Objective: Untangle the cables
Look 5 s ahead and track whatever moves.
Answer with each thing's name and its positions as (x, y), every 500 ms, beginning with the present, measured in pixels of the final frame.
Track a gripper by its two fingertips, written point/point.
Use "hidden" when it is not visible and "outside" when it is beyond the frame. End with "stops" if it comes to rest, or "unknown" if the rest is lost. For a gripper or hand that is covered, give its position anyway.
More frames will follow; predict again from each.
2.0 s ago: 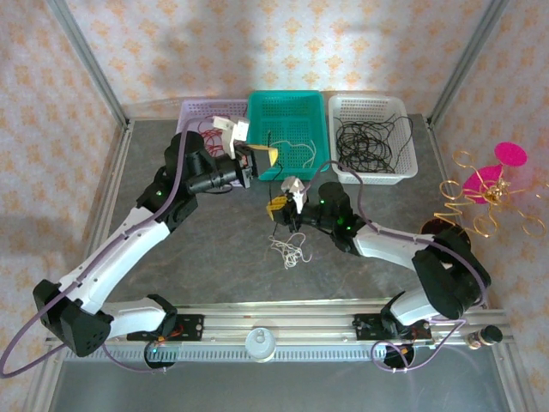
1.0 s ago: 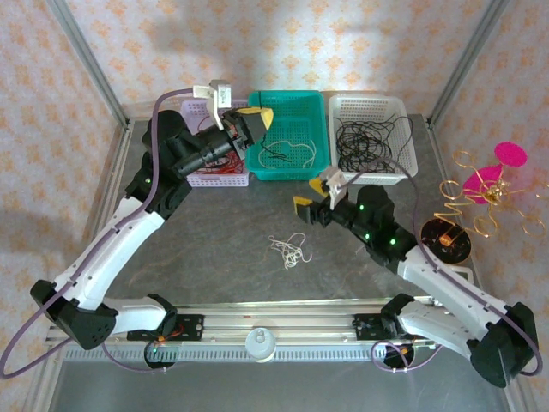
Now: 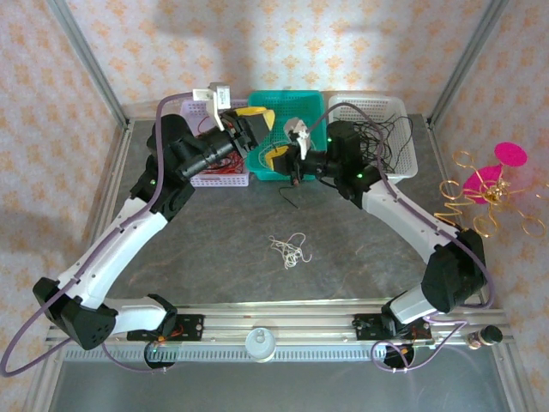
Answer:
black cable: (279, 167) (364, 124) (375, 128) stops
white cable: (289, 250) (289, 250) (289, 250) (289, 250) (289, 250) (289, 250) (289, 250) (289, 250) (288, 243) (286, 235) (285, 227)
white cable: (290, 251) (290, 251) (290, 251) (290, 251) (290, 251) (290, 251) (290, 251) (290, 251) (289, 246) (287, 240) (286, 233)
short white cable: (291, 254) (291, 254) (291, 254) (291, 254) (291, 254) (291, 254) (291, 254) (291, 254) (290, 249) (289, 243) (288, 237)
robot's left gripper: (265, 109)/(271, 112) (262, 122)/(277, 126) (258, 138)/(271, 142) (260, 153)/(273, 156) (263, 170)/(277, 171) (258, 197)/(272, 198) (260, 204)/(270, 206) (258, 204)/(268, 206) (257, 207)/(267, 209) (269, 211)/(279, 217) (275, 201)/(284, 210)
robot's right gripper: (266, 158)/(267, 158) (350, 76)/(351, 76) (359, 123)/(359, 123) (352, 123)/(365, 127) (359, 103)/(377, 108) (307, 212)/(322, 213) (302, 240)/(314, 237) (297, 236)/(308, 233) (299, 234)/(300, 234) (297, 208)/(298, 208) (292, 207)/(292, 207)

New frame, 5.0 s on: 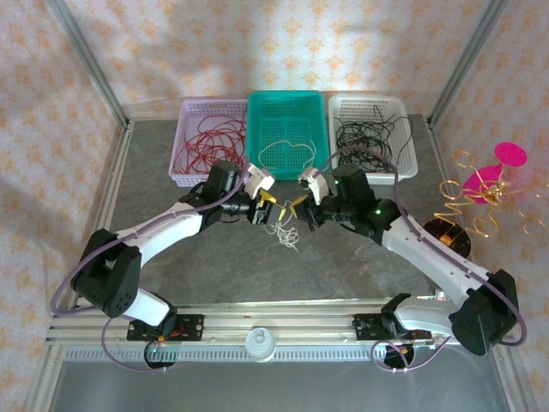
white cable: (285, 227) (276, 229) (277, 221) (279, 212) (282, 197) (286, 182) (278, 187) (283, 185) (279, 172) (284, 148) (279, 148)
white cable: (286, 233) (274, 233) (275, 227) (277, 221) (287, 212) (296, 203) (281, 218) (289, 219) (287, 230) (287, 235) (278, 233)
short white cable: (288, 237) (278, 237) (276, 230) (276, 223) (286, 214) (296, 204) (284, 221) (291, 221) (287, 233) (287, 239) (279, 235)
robot's left gripper: (275, 201)/(284, 211) (281, 204)/(283, 207) (279, 194)/(279, 194) (277, 190)/(277, 190) (278, 171)/(278, 171) (274, 152)/(274, 152) (273, 147)/(273, 147) (276, 155)/(276, 155) (269, 139)/(269, 139) (267, 108)/(267, 108) (279, 122)/(279, 122)
robot's right gripper: (292, 207)/(292, 207) (287, 208)/(288, 208) (288, 204)/(298, 198) (285, 196)/(297, 192) (279, 201)/(289, 198) (295, 222)/(307, 220) (302, 226)/(314, 219) (264, 192)/(274, 182) (279, 212)/(284, 210) (290, 220)/(300, 216) (302, 198)/(317, 192)

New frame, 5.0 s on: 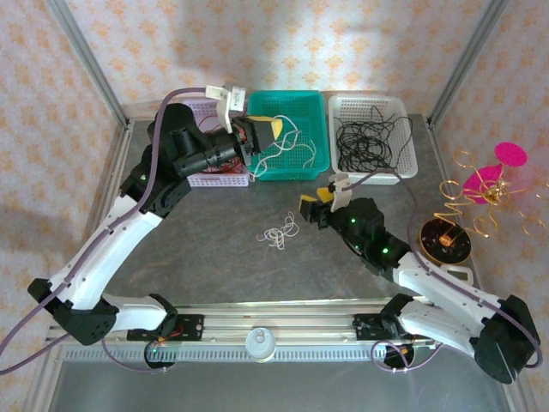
white cable: (279, 148) (293, 137) (307, 126) (296, 142) (287, 154) stops
white cable: (278, 233) (278, 233) (278, 233) (278, 233) (278, 233) (278, 233) (278, 233) (277, 233) (276, 233) (282, 215) (287, 206)
short white cable: (279, 235) (279, 235) (279, 235) (279, 235) (279, 235) (279, 235) (279, 235) (278, 235) (277, 236) (284, 217) (289, 206)
robot's left gripper: (279, 122)/(279, 122) (286, 123)/(286, 123) (299, 98)/(299, 98) (291, 111)/(293, 111) (284, 139)/(289, 139) (267, 147)/(275, 147) (260, 204)/(268, 204) (257, 212)/(265, 212) (257, 212)/(265, 212) (267, 209)/(276, 212) (276, 208)/(284, 213)
robot's right gripper: (302, 197)/(318, 191) (321, 189)/(338, 187) (339, 206)/(357, 207) (333, 210)/(353, 211) (320, 216)/(340, 217) (321, 219)/(338, 222) (309, 226)/(325, 228) (291, 217)/(302, 219) (287, 220)/(291, 220) (292, 198)/(293, 198) (283, 196)/(284, 197)

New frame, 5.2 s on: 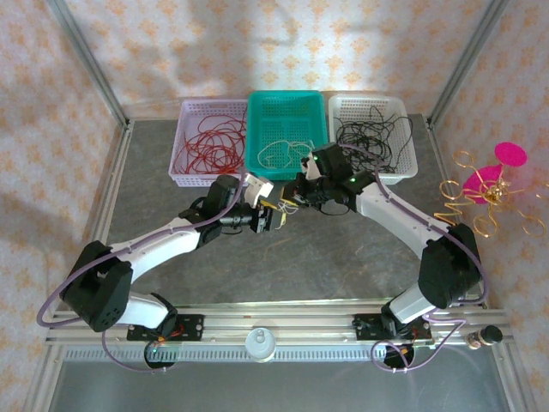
white cable: (287, 208) (286, 214) (285, 221) (285, 221) (287, 214) (289, 218) (292, 194) (296, 163) (298, 160) (298, 167) (296, 175)
short white cable: (289, 208) (287, 218) (284, 227) (283, 230) (286, 224) (289, 227) (296, 232) (305, 238) (308, 237) stops
robot's left gripper: (276, 209)/(285, 215) (275, 218)/(277, 219) (279, 219)/(279, 219) (284, 218)/(284, 218) (291, 209)/(291, 209) (293, 212)/(293, 212) (300, 189)/(300, 189) (294, 136)/(294, 136) (291, 125)/(291, 125) (297, 155)/(297, 155) (298, 164)/(298, 164)
robot's right gripper: (282, 197)/(282, 198) (282, 195)/(283, 195) (286, 187)/(289, 191) (312, 198)/(315, 204) (313, 216)/(327, 219) (292, 200)/(305, 200) (308, 213)/(318, 216) (312, 218)/(323, 221) (320, 219)/(337, 222) (322, 184)/(337, 182) (300, 184)/(311, 181)

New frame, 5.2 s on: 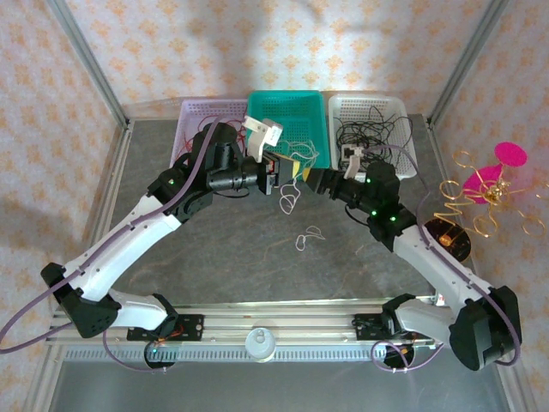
white cable: (296, 179) (299, 173) (307, 159) (295, 147) (284, 135) (281, 134) (280, 134) stops
robot's left gripper: (298, 164)/(298, 164) (301, 163)/(301, 163) (304, 139)/(304, 139) (294, 122)/(294, 122) (281, 98)/(281, 98) (285, 83)/(285, 83) (289, 87)/(289, 87) (282, 122)/(289, 121) (252, 139)/(266, 138) (256, 199)/(268, 202) (276, 227)/(286, 232)
robot's right gripper: (305, 171)/(315, 172) (296, 160)/(306, 164) (291, 165)/(301, 169) (297, 177)/(305, 180) (323, 190)/(333, 194) (330, 194)/(341, 199) (328, 188)/(341, 193) (321, 213)/(334, 217) (321, 231)/(333, 237) (317, 240)/(324, 246) (322, 238)/(322, 239)

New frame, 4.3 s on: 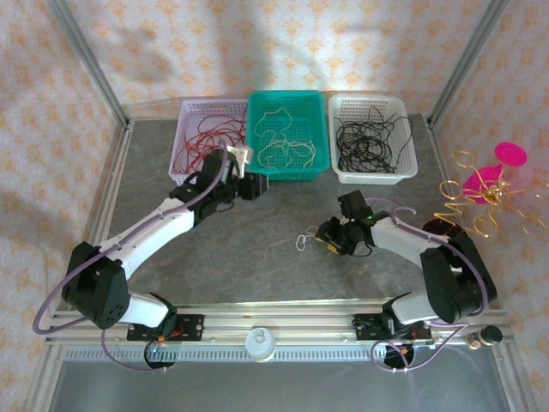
short white cable: (309, 237) (309, 236) (310, 236) (311, 234) (309, 233) (308, 232) (307, 218) (305, 202) (303, 188) (291, 166) (292, 151)
robot's left gripper: (251, 177)/(264, 179) (264, 210)/(275, 213) (287, 243)/(296, 248) (300, 239)/(308, 243) (301, 237)/(307, 240) (303, 234)/(303, 234) (305, 208)/(305, 208) (308, 181)/(308, 181) (301, 167)/(301, 167) (262, 116)/(262, 116) (260, 86)/(260, 86)
robot's right gripper: (318, 238)/(328, 246) (320, 241)/(322, 243) (322, 238)/(322, 238) (322, 235)/(322, 236) (323, 238)/(323, 238) (330, 230)/(330, 231) (322, 198)/(331, 203) (311, 193)/(317, 198) (308, 198)/(309, 198) (313, 203)/(313, 203) (317, 197)/(317, 196)

